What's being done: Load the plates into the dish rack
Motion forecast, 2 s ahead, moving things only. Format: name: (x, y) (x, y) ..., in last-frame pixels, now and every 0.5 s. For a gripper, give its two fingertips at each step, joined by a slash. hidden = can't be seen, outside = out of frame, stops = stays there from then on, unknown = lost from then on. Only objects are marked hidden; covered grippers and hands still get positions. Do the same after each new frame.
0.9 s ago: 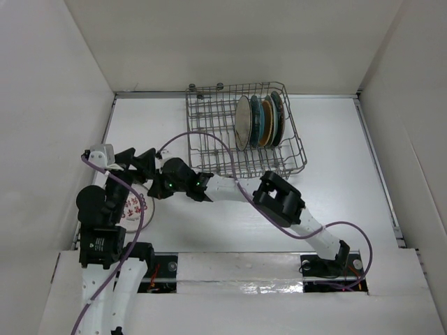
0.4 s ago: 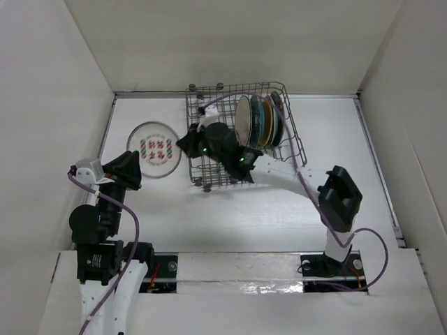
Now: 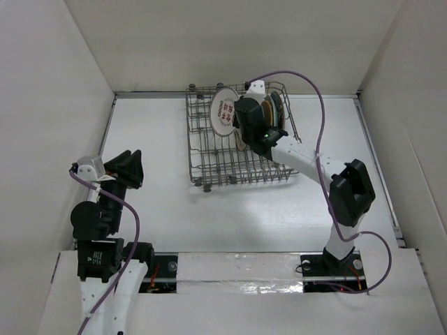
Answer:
white plate with red pattern: (225, 112) (228, 126) hidden hidden (227, 127)
robot's left gripper: (130, 149)/(138, 149) (126, 149)/(147, 148) (125, 149)/(148, 148) (121, 149)/(152, 147) (121, 149)/(152, 147)
robot's right gripper: (239, 111)/(239, 111) (245, 115)/(245, 115) (233, 121)/(233, 121) (225, 131)/(231, 130) (225, 121)/(251, 120)

